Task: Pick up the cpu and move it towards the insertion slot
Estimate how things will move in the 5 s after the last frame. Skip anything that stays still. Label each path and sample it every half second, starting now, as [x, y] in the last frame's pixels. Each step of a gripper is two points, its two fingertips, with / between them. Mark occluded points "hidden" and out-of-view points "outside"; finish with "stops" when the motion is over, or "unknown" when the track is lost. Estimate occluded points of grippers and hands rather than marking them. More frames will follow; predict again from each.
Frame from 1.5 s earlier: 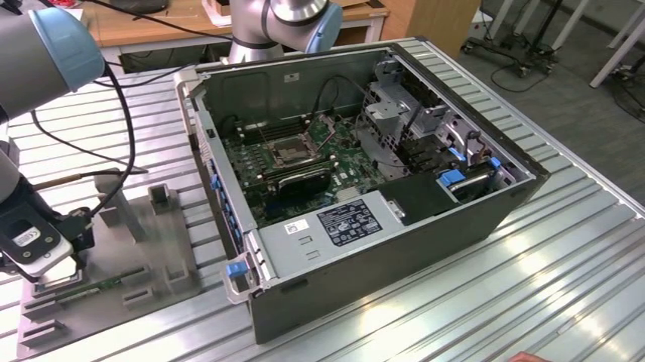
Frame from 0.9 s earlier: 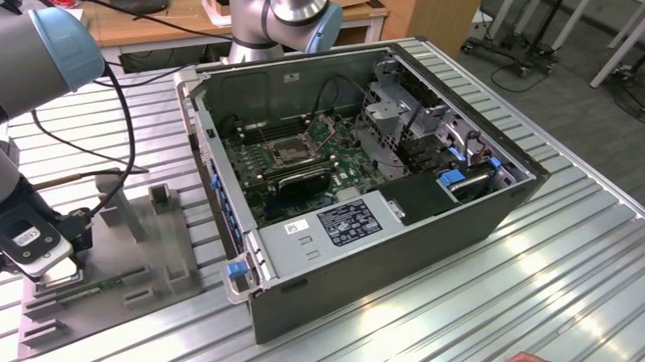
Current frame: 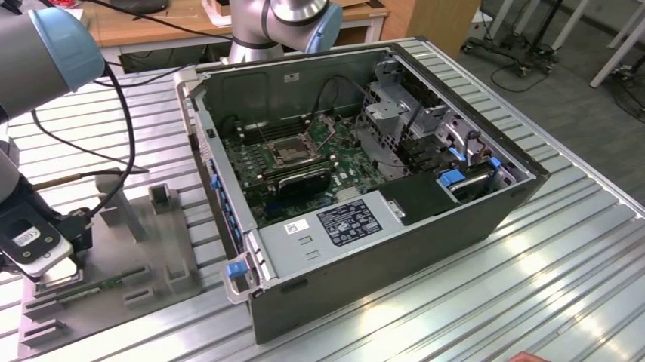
silver square CPU: [56, 268] [54, 266] [51, 263] [49, 261] [45, 258] [40, 253] [35, 248] [29, 243] [23, 237] [16, 230] [11, 224]
black two-finger gripper: [34, 277]/[80, 263] [31, 274]/[78, 261] [29, 272]/[76, 258] [26, 270]/[74, 256] [22, 267]/[70, 253] [17, 263]/[66, 248] [10, 258]/[61, 243] [5, 253]/[56, 238] [0, 247]/[50, 233] [0, 240]/[45, 226] [0, 234]/[40, 220]

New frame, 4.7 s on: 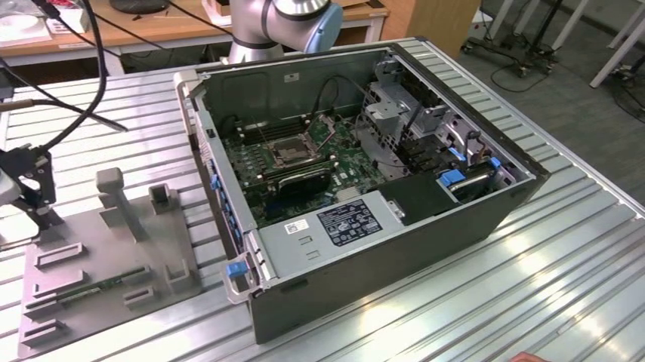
silver square CPU: [13, 227] [10, 222] [7, 217] [4, 211] [1, 206] [0, 202] hidden hidden hidden hidden hidden
black two-finger gripper: [0, 237]/[42, 223] [0, 232]/[38, 218] [0, 227]/[33, 214] [0, 222]/[29, 209] [0, 217]/[24, 204] [0, 212]/[21, 200] [0, 207]/[16, 195] [0, 201]/[12, 189] [0, 196]/[8, 184] stops

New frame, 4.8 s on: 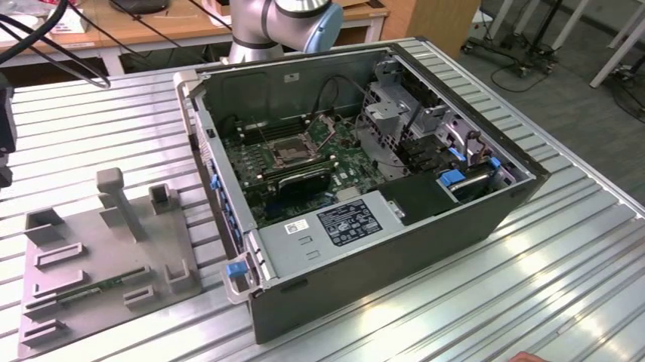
silver square CPU: hidden hidden hidden hidden [3, 178] [14, 175] [29, 171] [48, 168] [63, 165] [80, 161] [93, 158]
black two-finger gripper: [0, 196]/[8, 184] [0, 195]/[14, 183] [0, 193]/[20, 181] [0, 192]/[26, 180] [0, 190]/[32, 178] [1, 187]/[46, 175] [5, 183]/[62, 172] [22, 180]/[79, 168] [37, 177]/[94, 165] [54, 173]/[110, 162] [69, 170]/[122, 159]

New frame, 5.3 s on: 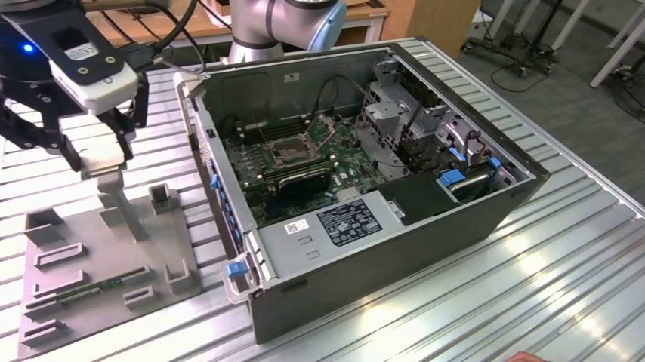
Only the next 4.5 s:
silver square CPU: [101, 157] [103, 157] [105, 156] [106, 154] [106, 151] [107, 149] [117, 147] [130, 144] [143, 141] [156, 139]
black two-finger gripper: [77, 169]/[129, 158] [78, 168]/[131, 157] [80, 167]/[132, 156] [80, 165]/[133, 154] [81, 163]/[133, 151] [82, 160]/[134, 149] [92, 158]/[144, 146] [106, 155]/[156, 144] [119, 152]/[168, 141] [133, 149]/[180, 138]

